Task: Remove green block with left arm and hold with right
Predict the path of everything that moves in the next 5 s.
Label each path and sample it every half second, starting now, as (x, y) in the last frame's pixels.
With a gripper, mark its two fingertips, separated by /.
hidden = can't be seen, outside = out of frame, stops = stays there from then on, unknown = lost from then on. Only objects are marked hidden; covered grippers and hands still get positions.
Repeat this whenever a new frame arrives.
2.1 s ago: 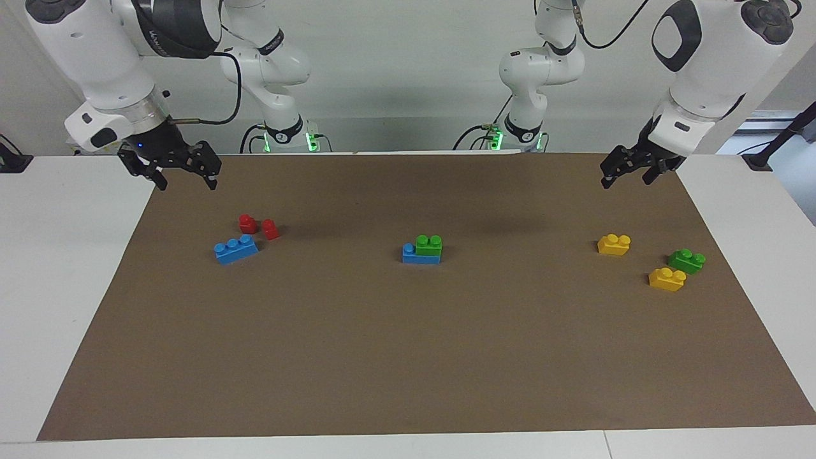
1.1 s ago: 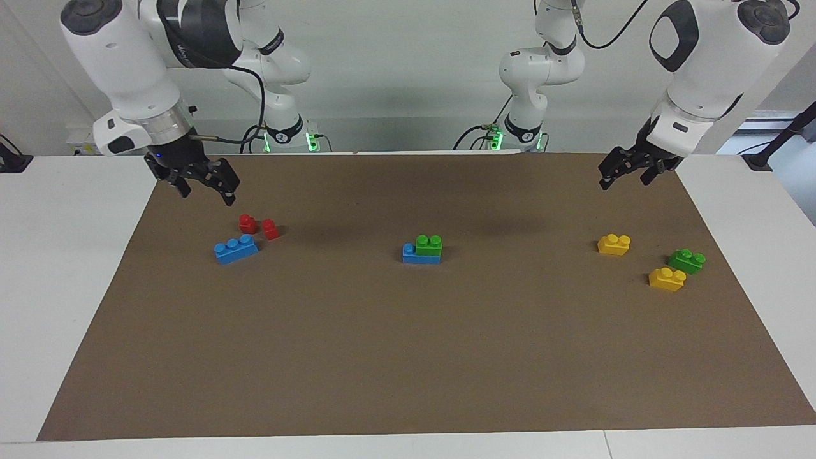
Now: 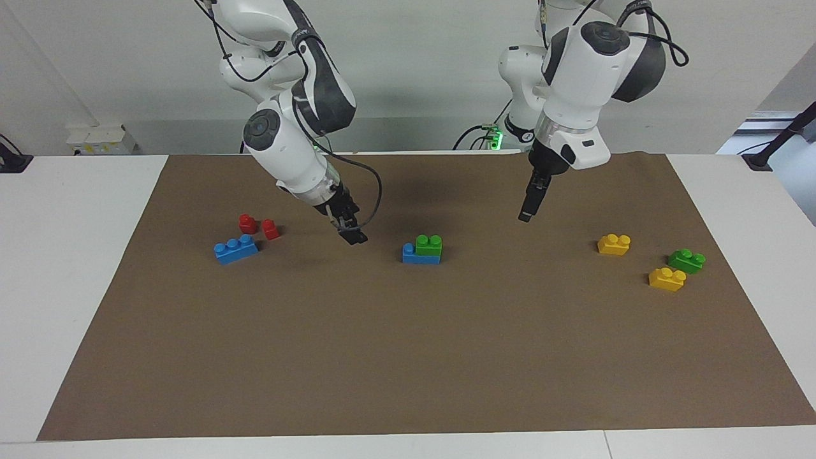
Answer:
green block: (428, 245) (428, 245) (428, 245) (428, 245) (428, 245) (428, 245) (428, 245) (428, 243) (436, 240) (484, 238) (547, 247)
long blue block: (422, 255) (422, 255) (422, 255) (422, 255) (422, 255) (422, 255) (422, 255) (422, 255) (422, 257) (377, 266) (296, 282)
robot's left gripper: (526, 219)/(533, 193) (486, 227)/(483, 198) (454, 245)/(448, 216) (444, 249)/(437, 221) (440, 251)/(432, 224) (438, 255)/(429, 228) (437, 256)/(429, 231) (436, 252)/(433, 243) (441, 248)/(438, 238) (492, 242)/(489, 232) (560, 257)/(556, 246)
robot's right gripper: (357, 213)/(364, 240) (382, 222)/(387, 250) (396, 232)/(399, 259) (400, 239)/(402, 266) (405, 245)/(408, 269) (408, 254)/(409, 264) (408, 254)/(409, 264) (407, 255)/(409, 264) (407, 256)/(408, 266) (388, 262)/(390, 273) (270, 285)/(271, 296)

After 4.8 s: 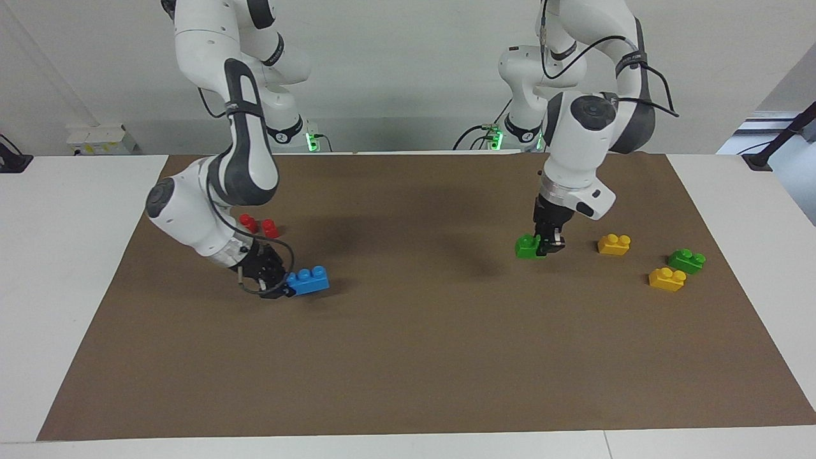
green block: (530, 246) (578, 251) (608, 265) (612, 280) (612, 290) stops
long blue block: (307, 280) (276, 286) (267, 287) stops
robot's left gripper: (539, 254)/(535, 243) (593, 259)/(590, 248) (620, 274)/(619, 264) (623, 290)/(623, 280) (622, 298)/(622, 288) (625, 304)/(625, 285) (635, 306)/(637, 278) (639, 266)/(659, 244) (630, 206)/(667, 198) (622, 164)/(664, 160) (618, 165)/(659, 162)
robot's right gripper: (296, 282)/(297, 293) (262, 288)/(262, 299) (253, 288)/(254, 299) (242, 275)/(246, 304) (201, 225)/(232, 239) (184, 167)/(228, 166) (182, 171)/(226, 170) (182, 171)/(227, 169) (181, 171)/(226, 170) (173, 171)/(219, 171) (173, 171)/(219, 171)

